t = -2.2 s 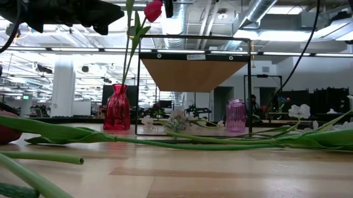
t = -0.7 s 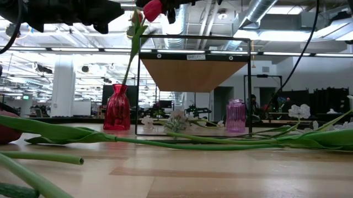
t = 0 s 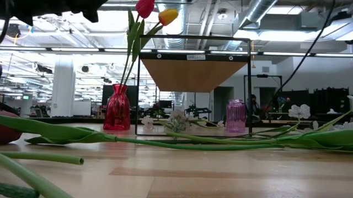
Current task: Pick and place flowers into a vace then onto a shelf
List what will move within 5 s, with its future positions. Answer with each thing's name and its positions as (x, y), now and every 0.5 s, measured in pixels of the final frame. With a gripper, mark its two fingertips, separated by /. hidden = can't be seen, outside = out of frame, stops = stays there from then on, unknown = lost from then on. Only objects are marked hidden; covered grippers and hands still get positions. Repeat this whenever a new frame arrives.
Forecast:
robot's left gripper: outside outside outside outside (66, 15)/(54, 9) (76, 6)/(64, 1) outside outside outside outside outside
robot's right gripper: outside outside outside outside outside outside outside outside (184, 6)/(184, 15) (172, 91)/(176, 95) (188, 156)/(190, 154)

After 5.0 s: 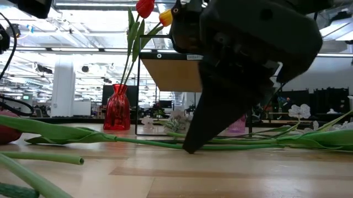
dark pink tulip: (97, 136) (145, 87) (194, 37) hidden (108, 138) (110, 137) (115, 138) (132, 139) hidden hidden (139, 4)
thick green flower stem: (32, 179) (49, 177) (66, 175) (75, 175) (73, 176) (72, 178) (72, 177) (73, 177) (71, 179) stops
robot's right gripper: (188, 156)/(190, 154) (188, 165)/(190, 164) (176, 103)/(176, 103) outside outside (151, 52)/(151, 54) (157, 152)/(160, 153) (168, 153)/(168, 153) outside outside outside

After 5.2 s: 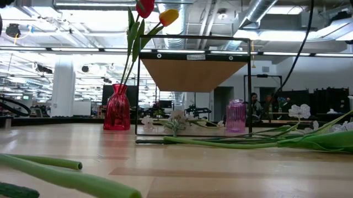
dark pink tulip: (139, 4) (143, 9) (144, 9) (149, 2) (157, 4) (165, 6) (169, 8) (154, 10) (133, 15) (125, 27) (121, 36)
robot's left gripper: outside outside outside outside outside outside outside outside outside outside (131, 7)/(131, 7)

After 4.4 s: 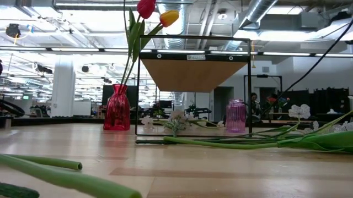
dark pink tulip: (126, 25) (122, 36) (116, 38) (122, 38) (117, 39) (116, 40) (119, 41) (123, 44) (125, 45) (127, 45) (128, 45)
robot's left gripper: outside (132, 6)/(132, 6) (129, 11)/(129, 11) (133, 13)/(133, 13) (127, 6)/(127, 6) (128, 16)/(128, 16) (129, 32)/(129, 30) (130, 43)/(129, 39) (118, 52)/(118, 46) (96, 19)/(96, 12) outside
robot's right gripper: outside outside outside outside outside outside outside outside outside outside (279, 15)/(274, 23)

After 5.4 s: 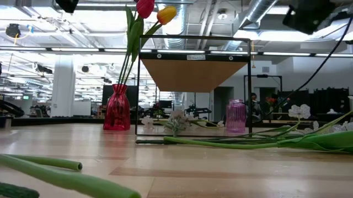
tulip with light green stem and broad leaves: (298, 143) (298, 143) (297, 143) (298, 143) (303, 141) (302, 126) (301, 63) (275, 25) (259, 2) hidden hidden
robot's right gripper: (303, 14)/(294, 28) (331, 85)/(318, 93) outside outside outside outside outside outside outside outside outside

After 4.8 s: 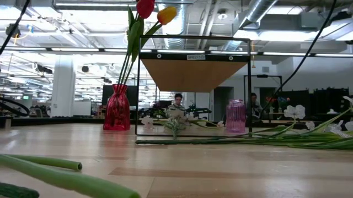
robot's left gripper: outside outside outside outside outside outside (165, 8)/(165, 8) outside outside outside outside

